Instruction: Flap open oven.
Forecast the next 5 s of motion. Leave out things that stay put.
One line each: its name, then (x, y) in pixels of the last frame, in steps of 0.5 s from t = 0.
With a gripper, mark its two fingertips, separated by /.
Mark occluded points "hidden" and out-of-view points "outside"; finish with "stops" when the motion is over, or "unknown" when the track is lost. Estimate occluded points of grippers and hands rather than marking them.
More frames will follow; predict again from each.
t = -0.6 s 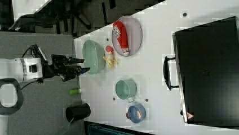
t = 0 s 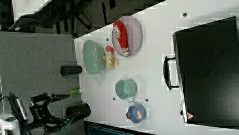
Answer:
blue oven door with black handle: (177, 72) (177, 72) (177, 72) (177, 72) (177, 72) (177, 72) (177, 72) (176, 72) (174, 72) (172, 72) (168, 72)
black robot gripper: (69, 96)/(80, 113) (83, 98)/(89, 107) (99, 97)/(101, 101) (123, 92)/(125, 93) (146, 86)/(148, 85) (166, 81)/(168, 79) (172, 78)/(176, 77) (171, 77)/(174, 76) (169, 76)/(172, 75) (166, 75)/(168, 75) (159, 76)/(161, 76)

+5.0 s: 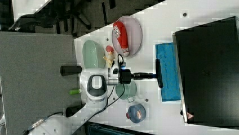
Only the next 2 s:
black robot gripper: (159, 76)/(161, 76) (160, 76)/(162, 76) (155, 75)/(157, 76) (128, 72)/(130, 74) (101, 69)/(103, 72)

